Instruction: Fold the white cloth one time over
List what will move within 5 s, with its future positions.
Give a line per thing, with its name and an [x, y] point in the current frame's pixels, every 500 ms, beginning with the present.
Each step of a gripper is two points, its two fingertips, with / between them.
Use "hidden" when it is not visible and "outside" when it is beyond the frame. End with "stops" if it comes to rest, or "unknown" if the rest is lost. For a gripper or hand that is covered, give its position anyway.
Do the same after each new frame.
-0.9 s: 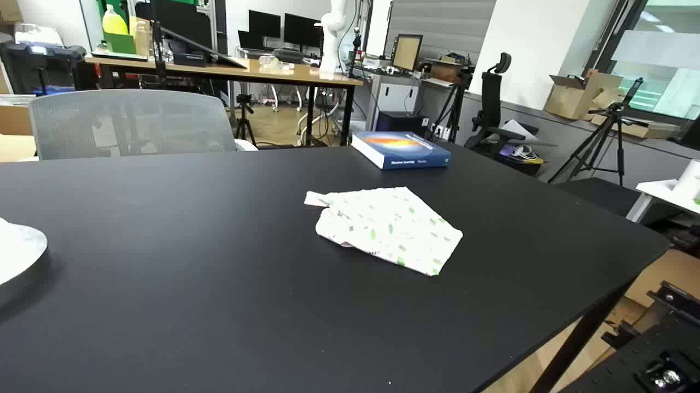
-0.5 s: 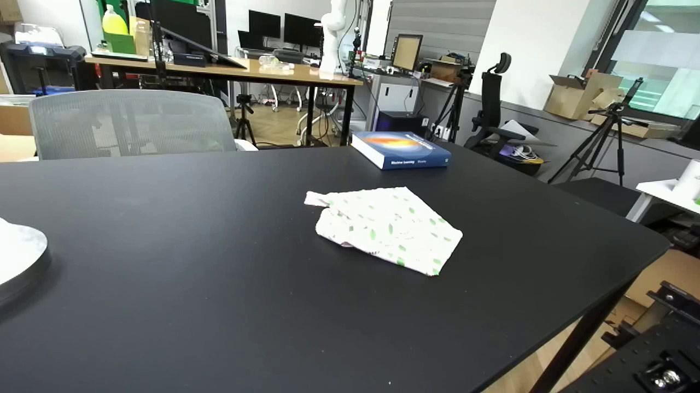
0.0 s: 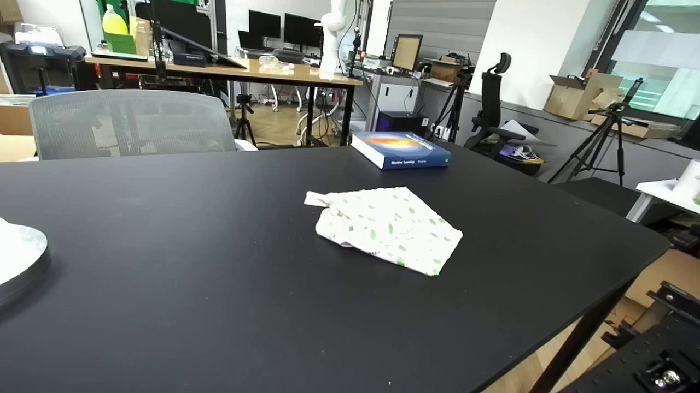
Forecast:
gripper: outside outside outside outside outside [518, 50]/[467, 43] [475, 100]/[430, 95] [470, 108]/[426, 104] [456, 143]/[413, 141] [433, 167]/[394, 165] [430, 170]/[392, 168]

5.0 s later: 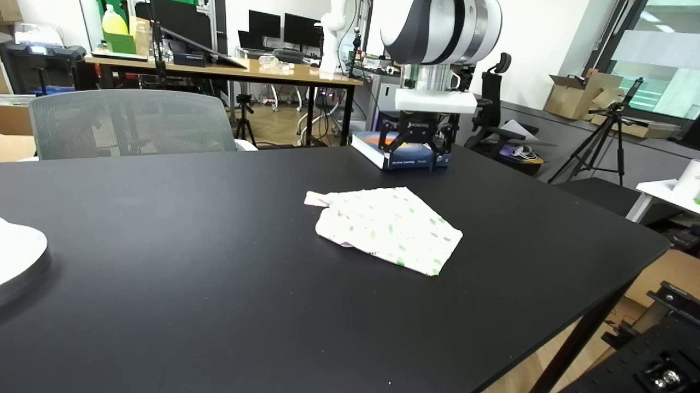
gripper: [430, 170]/[392, 168] [428, 187]/[391, 186] [417, 191]/[381, 187] [403, 190]/[385, 188] [397, 188]/[393, 188] [391, 175]/[387, 174] [375, 175]/[370, 175] [397, 190]/[391, 190] [412, 225]/[407, 226] [419, 241]/[402, 246] [418, 200]/[379, 210]

